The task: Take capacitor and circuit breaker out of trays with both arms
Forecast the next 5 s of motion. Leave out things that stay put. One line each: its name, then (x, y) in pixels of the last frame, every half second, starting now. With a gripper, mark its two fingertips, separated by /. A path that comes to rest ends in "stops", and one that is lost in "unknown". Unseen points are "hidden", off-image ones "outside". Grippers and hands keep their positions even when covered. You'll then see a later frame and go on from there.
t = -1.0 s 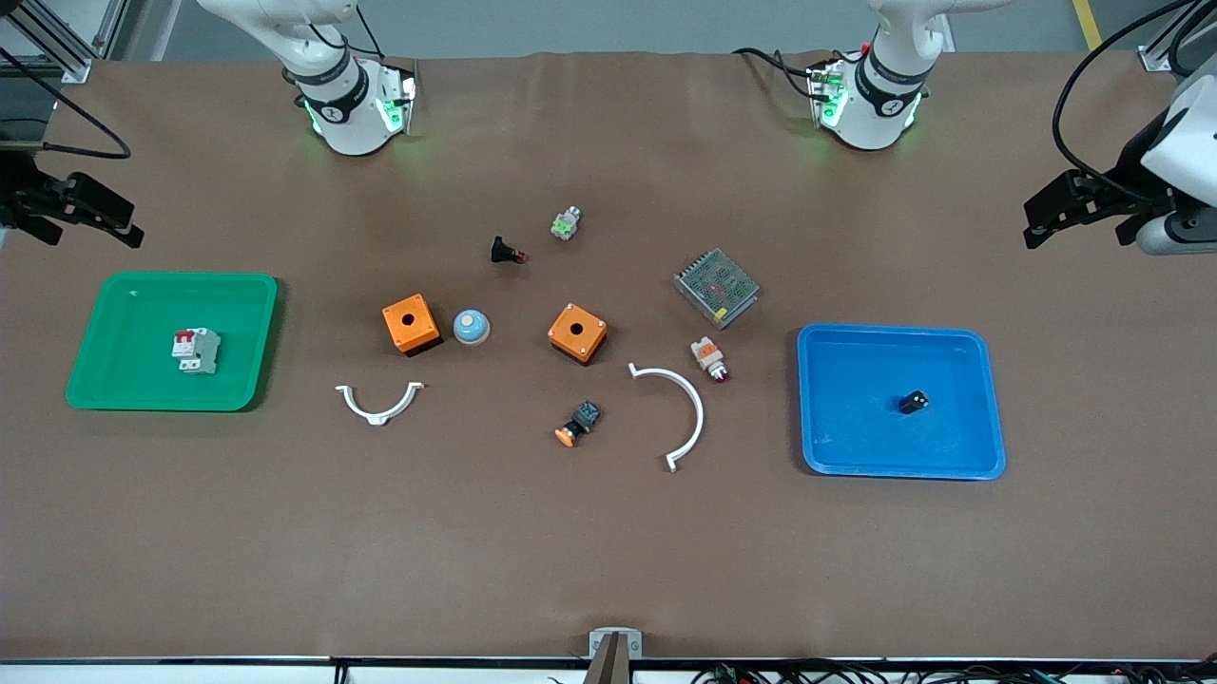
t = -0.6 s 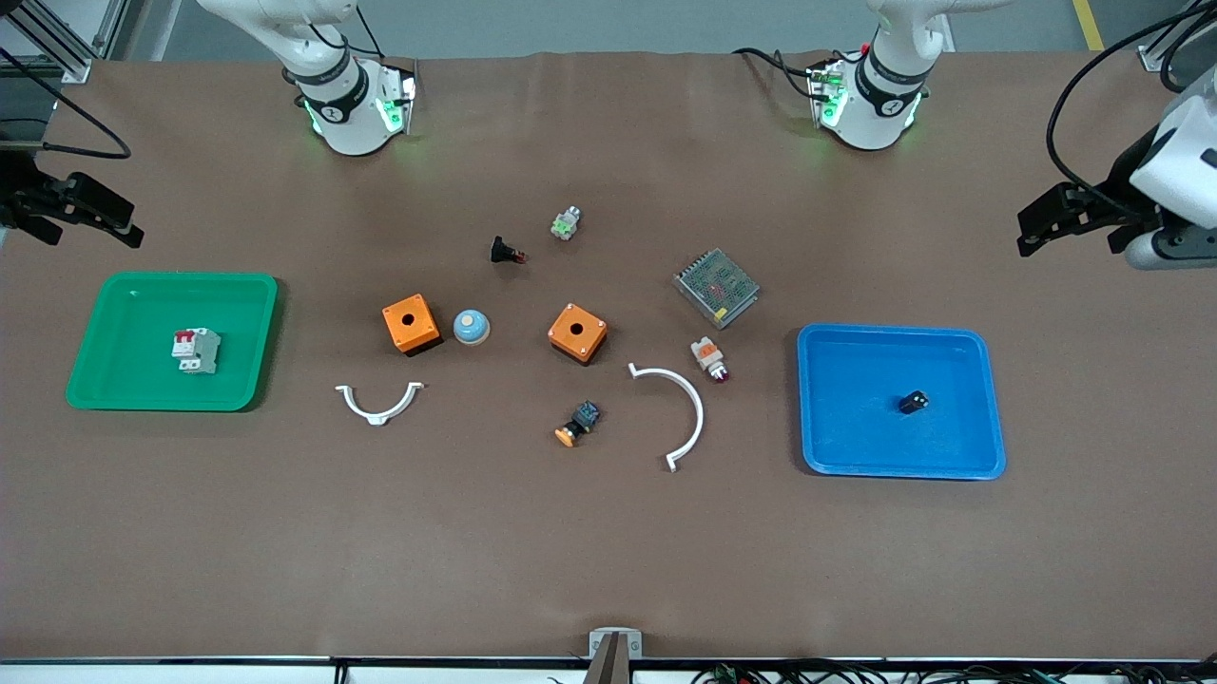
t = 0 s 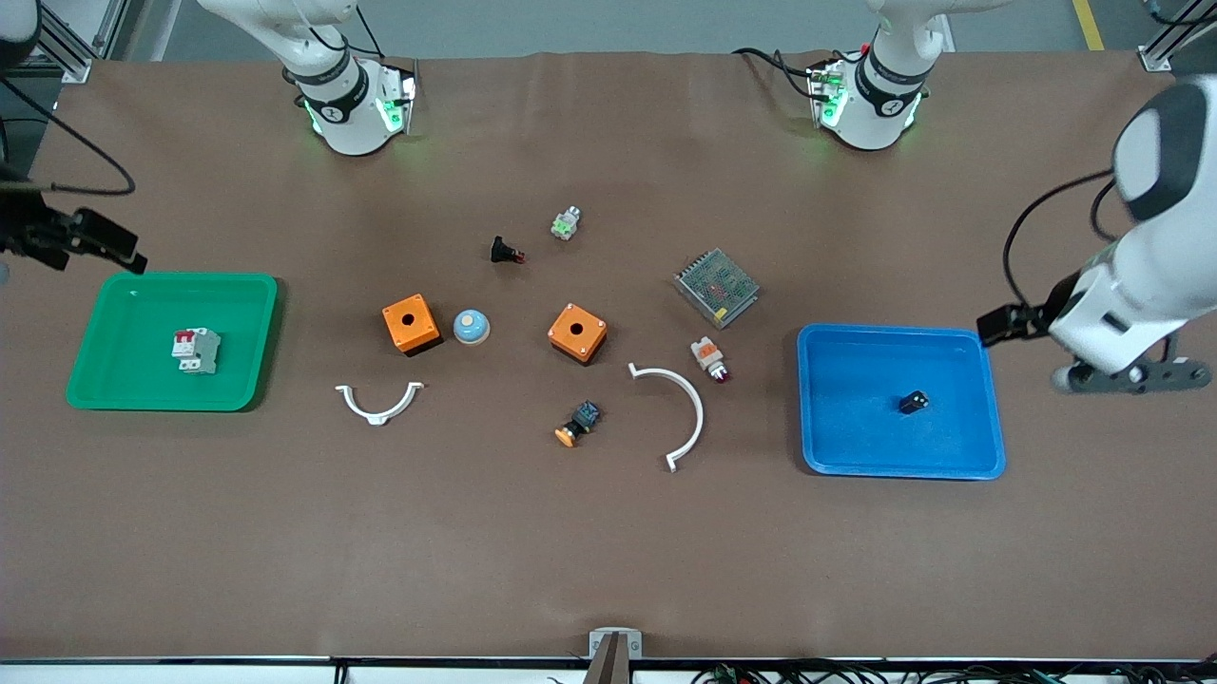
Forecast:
white and red circuit breaker: (196, 350) (196, 350) (195, 351) (195, 352) (188, 356) (185, 364) (219, 389) (310, 396) (401, 402) (429, 405) (439, 408)
small black capacitor: (913, 401) (913, 401) (911, 401) (909, 401) (907, 401) (907, 401) (907, 401) (873, 399) (838, 397) hidden hidden
robot's left gripper: (980, 349)/(1052, 346) (931, 392)/(991, 391) (909, 400)/(962, 399) (894, 402)/(945, 401) (891, 408)/(934, 407) (898, 411)/(919, 410) (898, 410)/(917, 410) (909, 418)/(929, 419) (848, 413)/(869, 413) (716, 372)/(736, 369) (660, 394)/(679, 391)
robot's right gripper: (68, 266)/(140, 269) (69, 337)/(134, 331) (127, 346)/(181, 336) (160, 347)/(207, 339) (177, 346)/(205, 342) (183, 351)/(202, 348) (220, 371)/(241, 373) (324, 381)/(344, 389) (413, 385)/(430, 396) (433, 396)/(452, 408) (355, 407)/(389, 436)

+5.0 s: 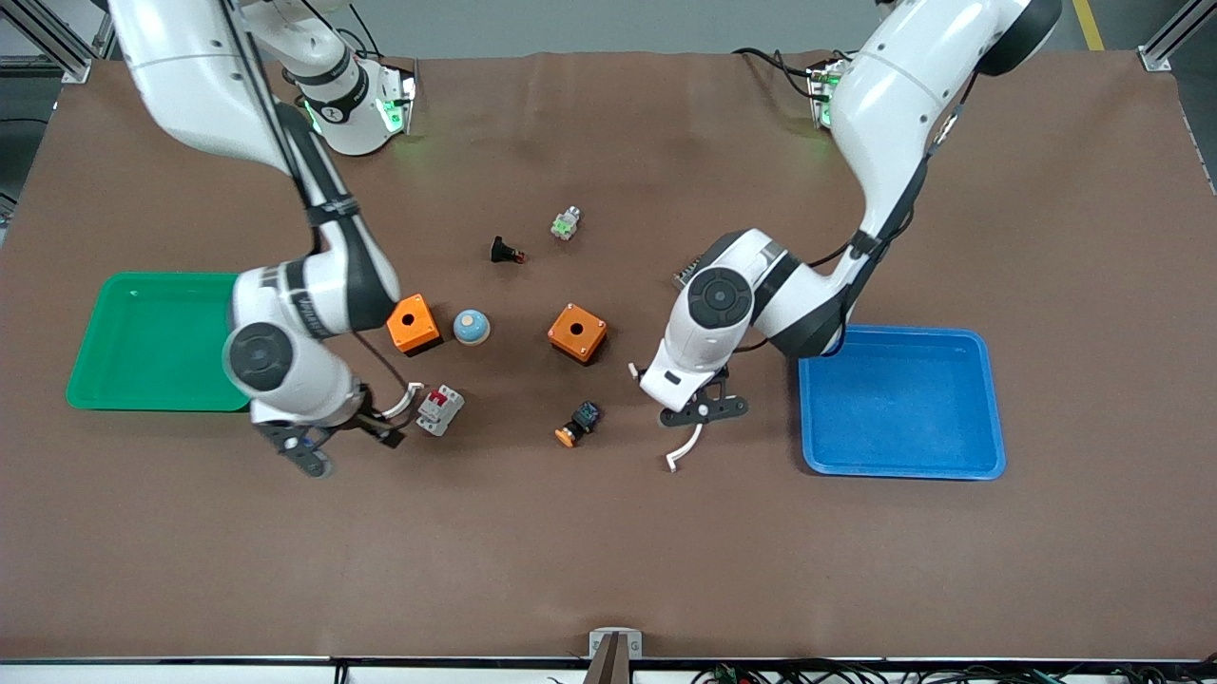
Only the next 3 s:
robot's left gripper: (661, 392)/(680, 389) (653, 415)/(671, 412) (642, 423)/(677, 418) (748, 436)/(811, 423) (953, 352)/(1036, 347) (1031, 257)/(1117, 259) (993, 189)/(1076, 192)
robot's right gripper: (363, 407)/(396, 434) (228, 389)/(280, 415) (99, 331)/(166, 343) (53, 278)/(126, 281) (73, 267)/(149, 263) (42, 274)/(123, 270) (9, 284)/(94, 284)

